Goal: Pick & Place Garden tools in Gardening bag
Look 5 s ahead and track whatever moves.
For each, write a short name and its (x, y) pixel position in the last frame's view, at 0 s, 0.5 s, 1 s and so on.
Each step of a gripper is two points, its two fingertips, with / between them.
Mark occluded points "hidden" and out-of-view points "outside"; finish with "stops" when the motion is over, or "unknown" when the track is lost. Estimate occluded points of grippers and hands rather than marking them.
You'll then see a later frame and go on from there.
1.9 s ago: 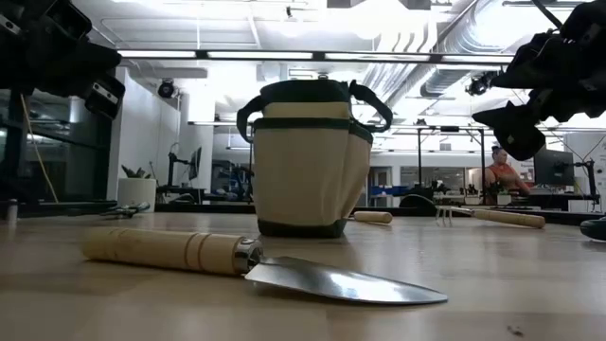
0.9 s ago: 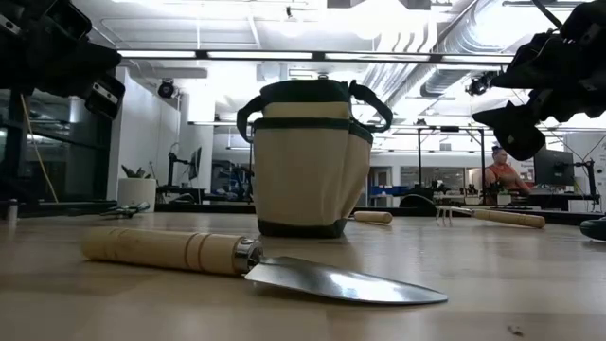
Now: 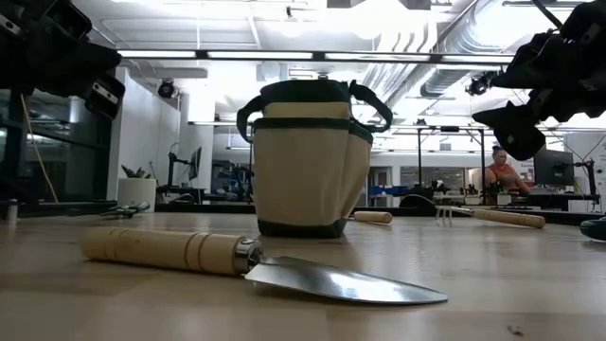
robot's right gripper: (491, 88)/(474, 118) (481, 93)/(468, 121) (475, 88)/(469, 122) (466, 94)/(466, 128) (420, 92)/(429, 120) (384, 116)/(401, 133) (374, 131)/(394, 141) (362, 171)/(385, 178) (362, 195)/(385, 200) (357, 206)/(379, 210) (354, 220)/(375, 222)

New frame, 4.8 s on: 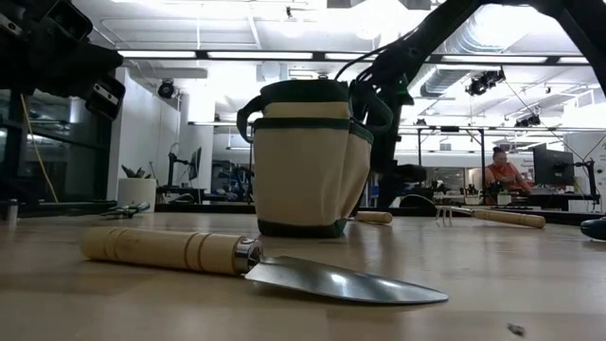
narrow trowel with wooden handle: (354, 217) (361, 217) (370, 216) (367, 159) (365, 92) (349, 59) (337, 44) (325, 31) (314, 18) (308, 12) (305, 9)
robot's left gripper: (119, 62)/(119, 62) (119, 62)/(119, 62) (119, 62)/(119, 62) (119, 62)/(119, 62) (136, 70)/(136, 70) (138, 26)/(138, 26) outside outside outside outside/(291, 3) outside/(323, 5)
robot's right gripper: (355, 214)/(377, 217) (358, 223)/(375, 224) (370, 225)/(374, 225) (366, 171)/(370, 173) (359, 105)/(363, 108) (342, 64)/(345, 70) (327, 40)/(329, 45) (320, 31)/(322, 37) (312, 9)/(314, 15) (309, 8)/(311, 14) (307, 5)/(308, 11)

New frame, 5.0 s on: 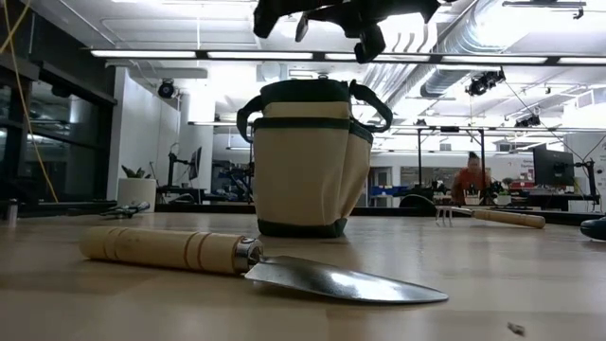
narrow trowel with wooden handle: (305, 9) (304, 8) (303, 9) (301, 11) (301, 14) (322, 14) (342, 16) (356, 25) stops
robot's left gripper: outside/(323, 5) outside/(320, 5) outside/(320, 3) outside/(316, 4) outside outside (350, 3)/outside (356, 0)/outside stops
robot's right gripper: (307, 5)/(308, 11) outside/(307, 6) outside/(308, 7) (309, 4)/(311, 22) (341, 6)/(340, 24) outside/(369, 6) outside/(383, 1) outside outside outside outside

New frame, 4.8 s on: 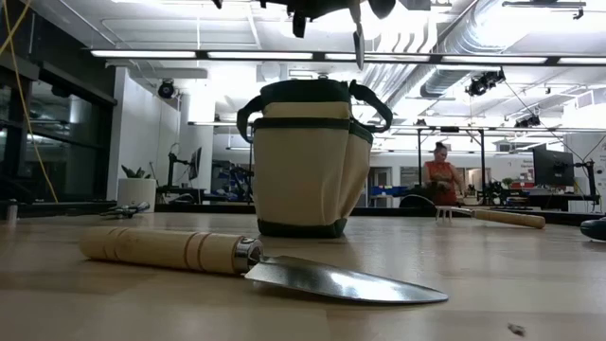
narrow trowel with wooden handle: (357, 26) (357, 26) (357, 26) (358, 26) (367, 32) (394, 47) (397, 57) (375, 58) (359, 70) (353, 77) (352, 85)
robot's left gripper: outside outside (357, 1)/outside (357, 2)/outside (345, 19)/(348, 9) (325, 27)/(328, 19) (309, 53)/(313, 45) stops
robot's right gripper: outside outside outside outside outside (370, 4)/(369, 9) (381, 8)/(379, 13) outside/(367, 5) (350, 16)/(348, 20) (345, 28)/(343, 32) (346, 28)/(343, 32)

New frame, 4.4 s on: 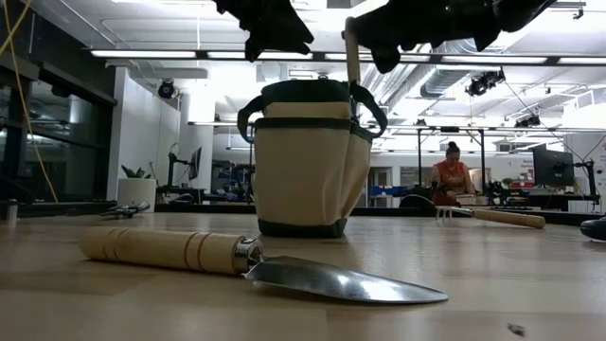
narrow trowel with wooden handle: (353, 76) (352, 83) (350, 91) (349, 99) (347, 114) (344, 123) (341, 116) (344, 127) (354, 157) stops
robot's left gripper: (308, 51)/(311, 42) (308, 52)/(311, 42) (308, 51)/(312, 41) (308, 51)/(312, 41) (309, 50)/(312, 41) (309, 50)/(312, 41) (310, 48)/(313, 38) (310, 47)/(314, 36) (308, 40)/(311, 30) (297, 32)/(300, 20) (292, 29)/(296, 17)
robot's right gripper: (345, 28)/(343, 32) (347, 25)/(345, 30) (340, 41)/(338, 45) (336, 57)/(334, 60) (328, 73)/(327, 76) (331, 87)/(329, 90) (327, 72)/(326, 76) (329, 71)/(325, 80) (332, 51)/(329, 67) (352, 26)/(349, 45) (380, 42)/(381, 65)

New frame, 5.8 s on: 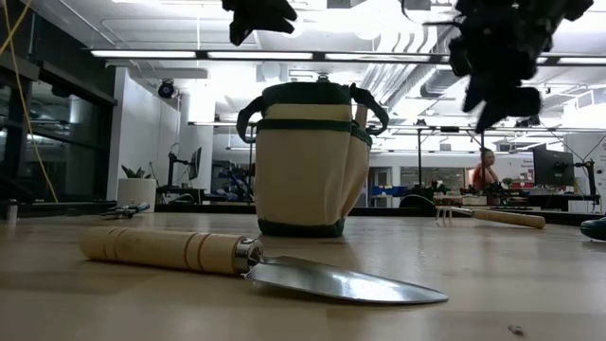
wide trowel with wooden handle: (258, 265) (258, 265) (258, 265) (258, 265) (258, 265) (258, 265) (258, 265) (262, 266) (256, 259) (265, 150) (308, 6)
robot's left gripper: (292, 31)/(295, 20) (248, 70)/(248, 61) (214, 66)/(209, 55) (168, 91)/(156, 79) (146, 121)/(123, 107) (168, 169)/(121, 153) (169, 238)/(85, 237) (162, 248)/(116, 254) (116, 278)/(94, 282) (125, 136)/(105, 127) outside
robot's right gripper: (467, 114)/(477, 132) (488, 125)/(505, 141) (496, 125)/(514, 141) (491, 116)/(507, 134) (505, 105)/(514, 126) (518, 100)/(522, 123) (519, 99)/(524, 123) (518, 100)/(523, 123) (520, 101)/(523, 123) (513, 90)/(515, 116) outside

